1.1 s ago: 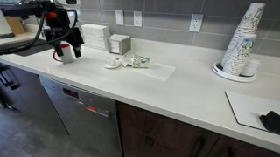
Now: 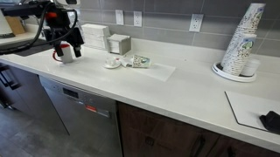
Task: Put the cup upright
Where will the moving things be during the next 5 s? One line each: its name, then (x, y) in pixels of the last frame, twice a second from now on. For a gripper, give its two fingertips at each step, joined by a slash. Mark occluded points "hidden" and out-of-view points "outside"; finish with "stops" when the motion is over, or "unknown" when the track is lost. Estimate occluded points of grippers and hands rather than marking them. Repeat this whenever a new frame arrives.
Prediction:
patterned paper cup: (141, 61) (141, 61) (141, 61) (141, 61) (141, 61) (141, 61) (141, 61) (141, 61) (143, 60) (148, 56) (152, 55)
gripper: (79, 57)/(62, 56) (91, 45)/(76, 50) (113, 37)/(103, 48) (126, 44)/(117, 54) (133, 47)/(124, 56) (133, 46)/(124, 55) (139, 49)/(131, 58) (143, 52)/(138, 58) (143, 51)/(142, 53) (148, 47)/(147, 48) (154, 47)/(154, 48)

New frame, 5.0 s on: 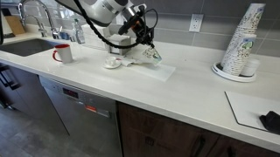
patterned paper cup: (152, 55) (147, 55) (134, 51) (121, 47) (108, 46) (95, 47) (93, 51) (96, 53) stops
gripper: (154, 47)/(154, 48) (152, 47)/(151, 47) (144, 46)/(143, 45) (130, 42)/(130, 42) (109, 35)/(108, 35) (96, 39)/(95, 39) (99, 47)/(98, 47) (103, 48)/(98, 47) (108, 42)/(95, 42) (114, 43)/(100, 41) (108, 40)/(91, 38)

